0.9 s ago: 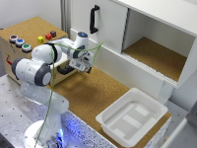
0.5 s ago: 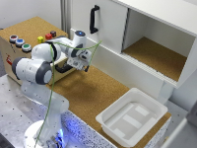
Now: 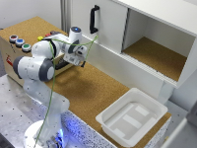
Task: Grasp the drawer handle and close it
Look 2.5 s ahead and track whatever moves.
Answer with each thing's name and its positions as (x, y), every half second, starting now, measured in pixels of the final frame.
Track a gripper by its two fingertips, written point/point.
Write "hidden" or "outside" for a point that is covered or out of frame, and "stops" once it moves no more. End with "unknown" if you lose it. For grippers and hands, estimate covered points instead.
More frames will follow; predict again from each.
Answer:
wooden drawer with black handle: (55, 61) (53, 58) (51, 56) stops
gripper: (75, 60)/(74, 60) (69, 57)/(69, 57) (65, 52)/(65, 52) (66, 50)/(65, 50) (70, 49)/(60, 48) (70, 49)/(59, 47)

